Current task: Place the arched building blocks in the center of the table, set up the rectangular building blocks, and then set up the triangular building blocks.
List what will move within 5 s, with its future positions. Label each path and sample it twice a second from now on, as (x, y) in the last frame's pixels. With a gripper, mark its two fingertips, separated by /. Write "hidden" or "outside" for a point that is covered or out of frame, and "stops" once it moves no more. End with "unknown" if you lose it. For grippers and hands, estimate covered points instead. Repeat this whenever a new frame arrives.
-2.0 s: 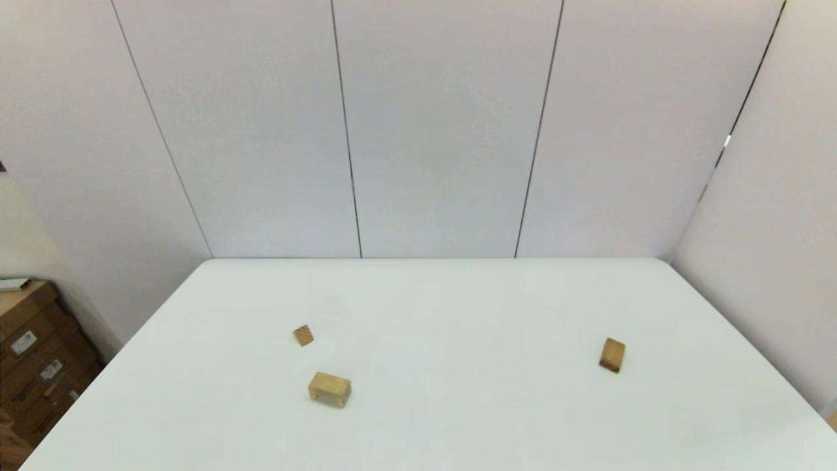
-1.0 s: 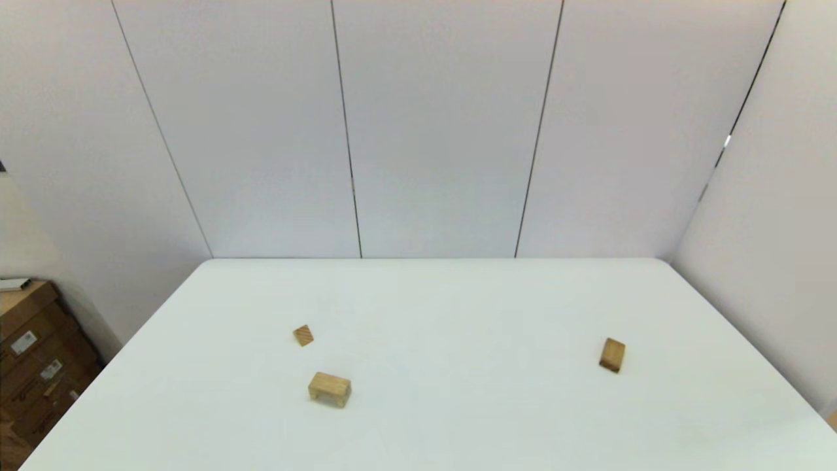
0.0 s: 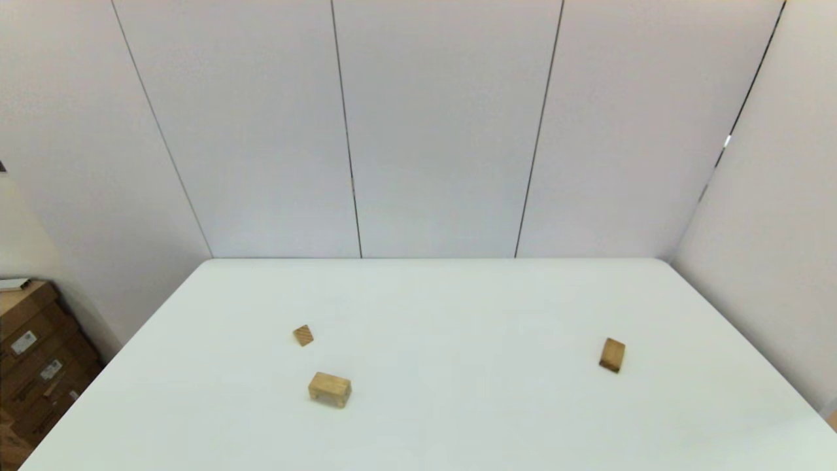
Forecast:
robot's left gripper: outside outside/(8, 438) (64, 316)/(147, 323) (183, 333)/(239, 357) (263, 353)/(286, 409) (287, 354)/(289, 417) (320, 349)/(317, 409) (334, 352)/(323, 410) (335, 359)/(316, 414) (336, 369)/(322, 410) (333, 386)/(328, 400)

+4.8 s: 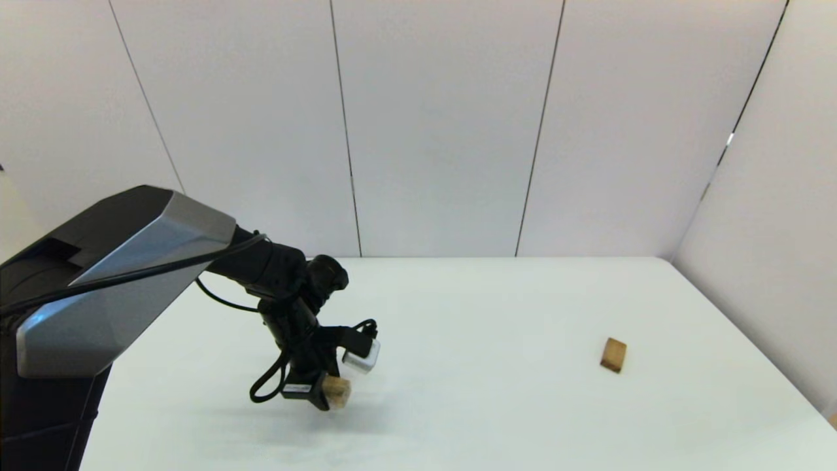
arched wooden block: (330, 391) (345, 390) (390, 395) (435, 394) (461, 390) (466, 393) (467, 397) (465, 399) stops
robot's left gripper: (334, 381)/(326, 405) (342, 383)/(337, 397) (398, 387)/(396, 403) (437, 387)/(440, 404) (463, 381)/(466, 396) (467, 385)/(470, 401) (467, 387)/(469, 403) (462, 394)/(463, 410) stops

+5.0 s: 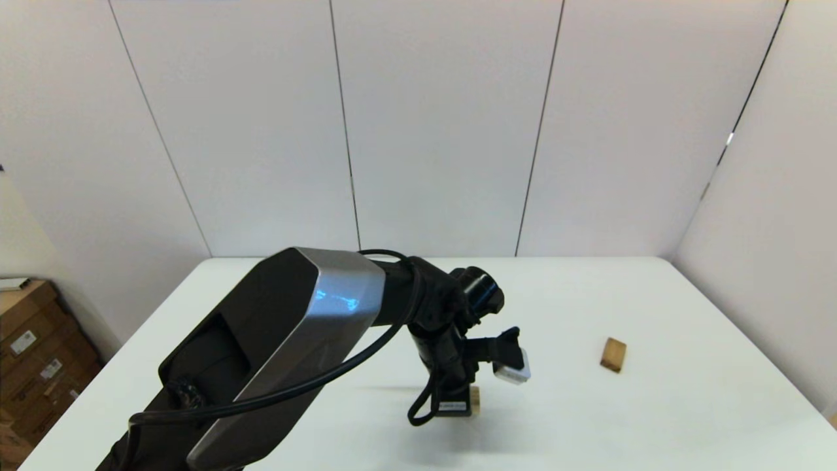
robot's left gripper: (461, 391)/(461, 406) (460, 377)/(461, 420) (444, 343)/(450, 396) (359, 277)/(377, 332) (171, 218)/(209, 281) outside outside outside outside outside outside

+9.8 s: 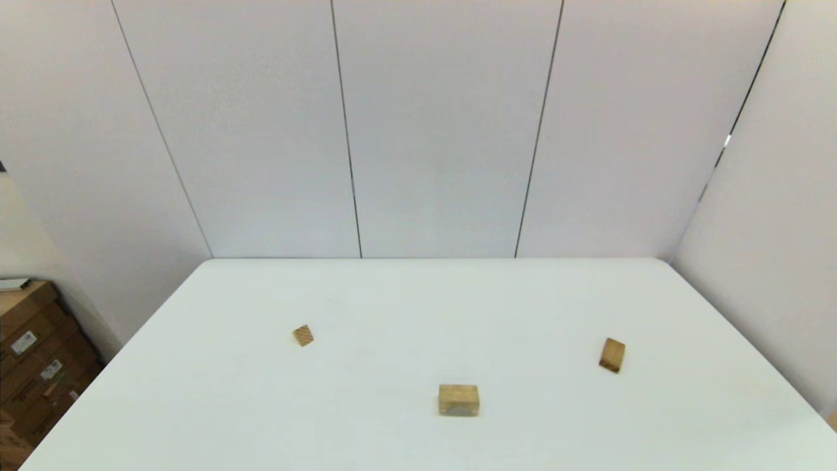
robot's right gripper: outside (811, 419)/outside (704, 329)/(779, 328) (639, 303)/(702, 303) (616, 323)/(669, 317) (621, 359)/(653, 326) (639, 385)/(632, 333) (623, 373)/(603, 323) (628, 364)/(599, 316) (634, 370)/(600, 323) (640, 375)/(603, 328)

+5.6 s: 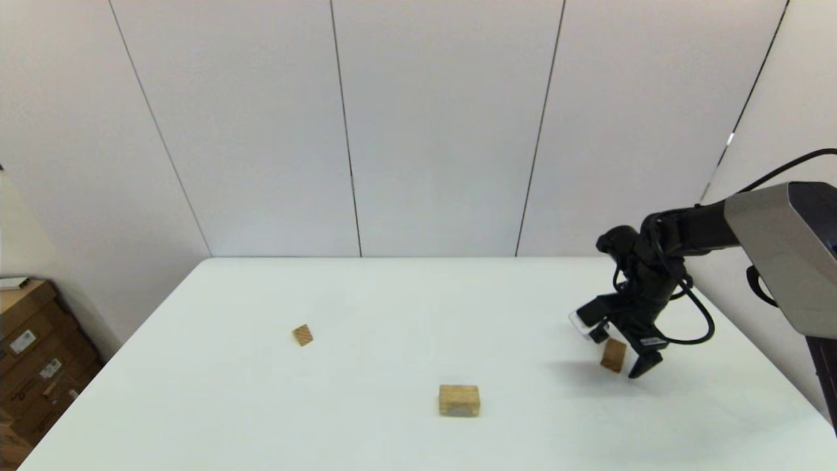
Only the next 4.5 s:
rectangular wooden block: (612, 355) (612, 355) (612, 355) (609, 352) (605, 347) (592, 337) (557, 342) (509, 373) (466, 389) (452, 382)
robot's right gripper: (633, 372)/(599, 327) (634, 367)/(601, 323) (632, 367)/(598, 323) (624, 359)/(604, 333) (618, 354)/(611, 344) (602, 335)/(596, 325) (574, 344)/(569, 332) (518, 383)/(514, 368) (475, 398)/(474, 383) (453, 388)/(452, 374)

